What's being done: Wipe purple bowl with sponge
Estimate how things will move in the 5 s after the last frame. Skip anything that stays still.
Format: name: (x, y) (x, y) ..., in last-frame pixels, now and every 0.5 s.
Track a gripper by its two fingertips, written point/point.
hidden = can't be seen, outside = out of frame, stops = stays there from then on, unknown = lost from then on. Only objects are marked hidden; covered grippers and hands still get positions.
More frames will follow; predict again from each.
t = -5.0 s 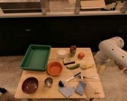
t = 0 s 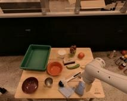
robot's right gripper: (87, 92)/(80, 77) (86, 93)/(79, 78) (86, 95)/(79, 80) (86, 95)/(79, 81) (86, 95)/(79, 82) (87, 96)/(79, 82) (86, 96)/(76, 83) (87, 96)/(76, 84) (88, 96)/(76, 84) (85, 94)/(79, 87) (84, 91)/(81, 88)

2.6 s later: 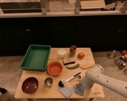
blue sponge: (81, 88) (81, 88) (81, 89) (81, 89) (81, 89) (80, 89) (78, 88) (76, 88) (73, 87) (71, 86) (68, 86)
robot's right gripper: (87, 96)/(78, 82) (86, 96)/(76, 83) (87, 96)/(76, 84) (87, 95)/(77, 85) (85, 94)/(79, 87) (83, 89)/(82, 88) (83, 88)/(82, 87) (82, 85)/(81, 84) (80, 84)/(79, 83) (77, 82)/(76, 81) (72, 81)/(71, 80)

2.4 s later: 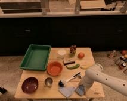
blue sponge: (81, 89) (79, 89) (76, 88) (74, 87) (71, 86) (69, 86) (66, 85) (64, 84) (61, 84) (59, 83) (56, 82)
robot's right gripper: (84, 91)/(81, 88) (83, 88)/(82, 87) (83, 85)/(82, 84) (81, 83)/(80, 83) (78, 82)/(77, 81) (73, 81)/(72, 80) (71, 81)/(69, 80) (66, 80)/(66, 79) (62, 80)/(62, 79) (60, 80)/(59, 79) (58, 80)/(57, 79)

